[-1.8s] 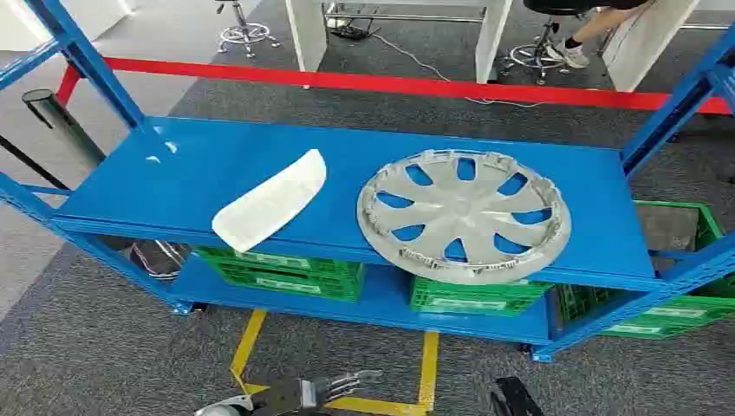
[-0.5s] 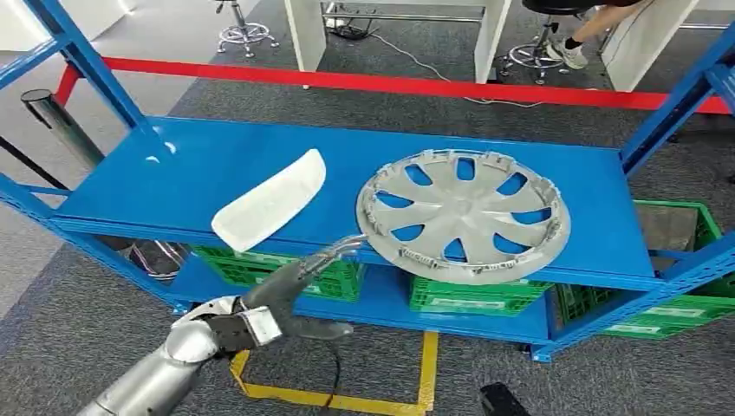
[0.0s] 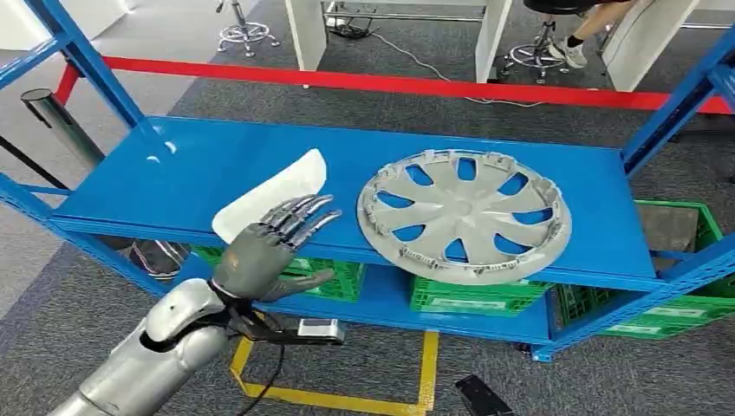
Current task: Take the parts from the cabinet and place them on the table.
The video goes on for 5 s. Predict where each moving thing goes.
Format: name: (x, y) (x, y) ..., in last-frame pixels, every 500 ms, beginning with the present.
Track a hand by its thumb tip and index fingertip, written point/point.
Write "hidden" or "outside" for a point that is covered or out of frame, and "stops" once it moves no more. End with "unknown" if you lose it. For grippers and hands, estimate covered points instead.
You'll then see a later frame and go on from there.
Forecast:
left robot hand: (333, 274)/(341, 213) (317, 264)/(339, 219) (319, 265)/(348, 218) (317, 262)/(352, 214) (294, 240)/(329, 191) (279, 236)/(311, 187) (276, 244)/(303, 196) (277, 251)/(299, 207) (278, 250)/(291, 221) (283, 241)/(288, 223) (289, 220)/(287, 206)

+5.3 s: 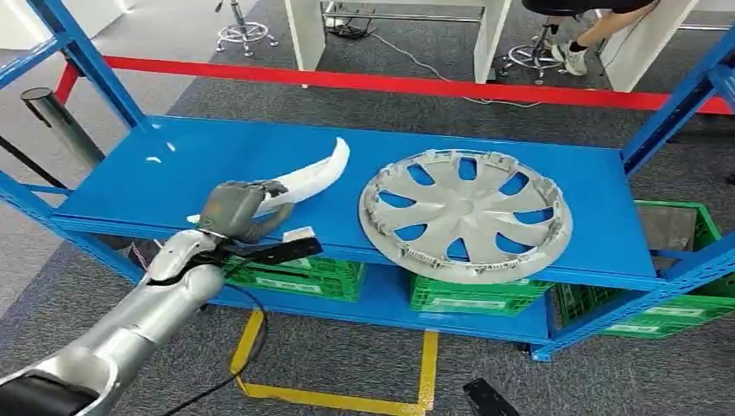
white curved mirror cover: (276, 188) (222, 145) (203, 142) (204, 145) (205, 146) (203, 148) (202, 150) (204, 158) (198, 188) (184, 230) (159, 263)
left robot hand: (292, 205)/(286, 190) (229, 182)/(203, 170) (216, 179)/(187, 171) (217, 180)/(186, 173) (218, 180)/(187, 174) (215, 181)/(185, 174) (213, 182)/(183, 175) (214, 189)/(185, 181) (207, 218)/(179, 210) (192, 257)/(164, 250) (169, 289)/(139, 283)

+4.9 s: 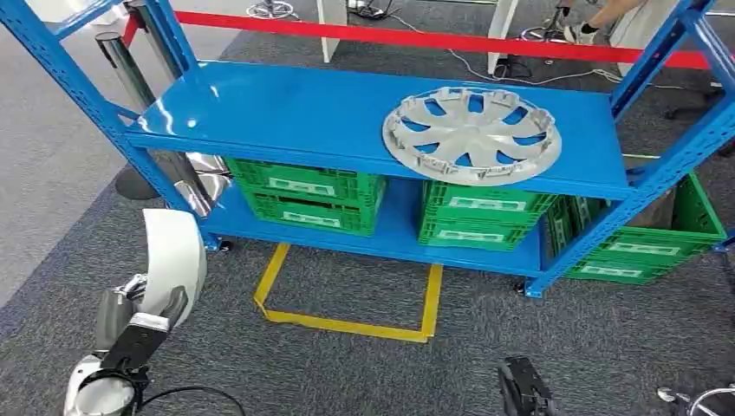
white curved mirror cover: (173, 263) (103, 264) (49, 264) (30, 262) (25, 261) (21, 259) (19, 260) (22, 260) (19, 261) (14, 263) (12, 268)
left robot hand: (180, 288)/(153, 282) (124, 290)/(83, 290) (68, 286)/(23, 293) (42, 282)/(2, 293) (35, 280)/(1, 293) (29, 278)/(0, 293) (27, 277)/(0, 292) (31, 278)/(0, 293) (27, 278)/(0, 293) (19, 280)/(0, 295) (15, 282)/(0, 297)

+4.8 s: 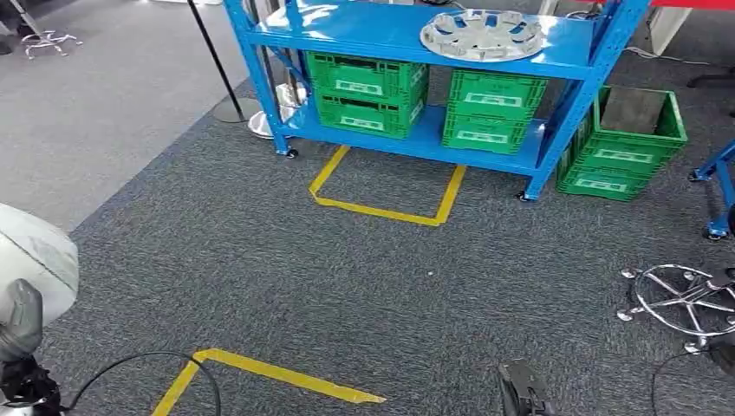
white curved mirror cover: (15, 264) (7, 272) (10, 270) (8, 273) stops
left robot hand: (21, 282)/(0, 295) (7, 284)/(0, 299) (11, 284)/(0, 299) (7, 285)/(0, 300) stops

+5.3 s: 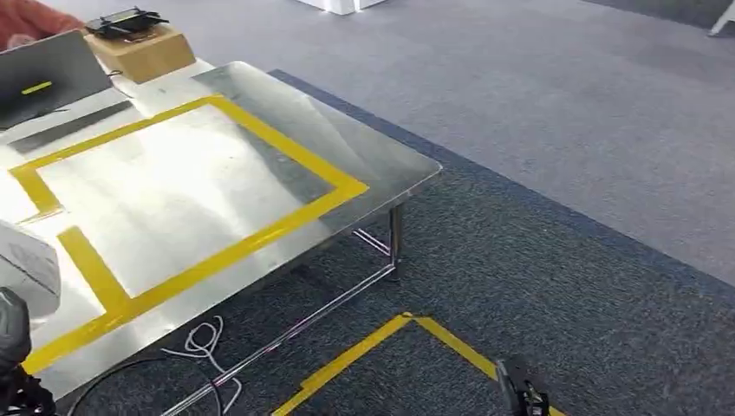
white curved mirror cover: (5, 275) (5, 276) (4, 278) (4, 280) (19, 270) (39, 257) (58, 244) (95, 233) (134, 226) (161, 227) (181, 229)
left robot hand: (7, 291)/(0, 305) (3, 291)/(0, 305) (3, 293)/(0, 307) (2, 296)/(0, 309) (22, 284)/(9, 292) (47, 268)/(21, 271) (72, 252)/(32, 250) (117, 244)/(92, 236) (161, 240)/(156, 226) (187, 245)/(185, 232) (203, 251)/(194, 220)

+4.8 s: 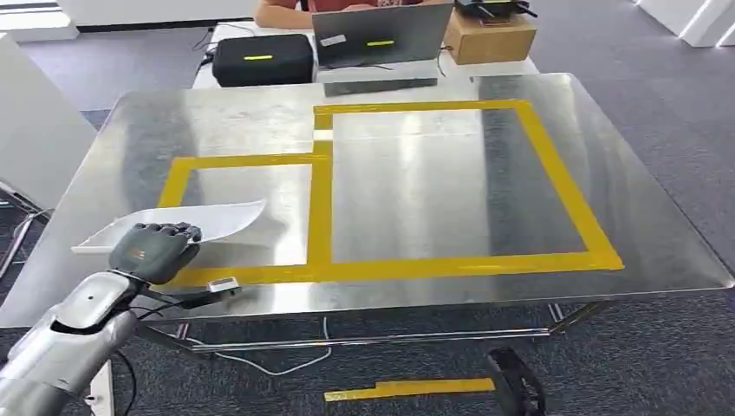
white curved mirror cover: (172, 228) (194, 232) (186, 229) (200, 215) (214, 200) (227, 186) (222, 163) (239, 139) (237, 120) (247, 105) (248, 89)
left robot hand: (199, 247)/(196, 234) (209, 256)/(189, 198) (218, 246)/(186, 191) (221, 244)/(189, 188) (223, 241)/(191, 185) (225, 239)/(194, 183) (227, 240)/(200, 184) (227, 241)/(196, 187) (194, 320)/(178, 291) outside outside
right robot hand: (490, 359)/(504, 384) (491, 360)/(505, 385) (487, 359)/(502, 384) (485, 357)/(500, 383) (484, 355)/(499, 382) (482, 354)/(497, 382) (483, 352)/(498, 379) (480, 355)/(496, 382) (504, 362)/(514, 387) (521, 375)/(529, 399) (528, 385)/(535, 407)

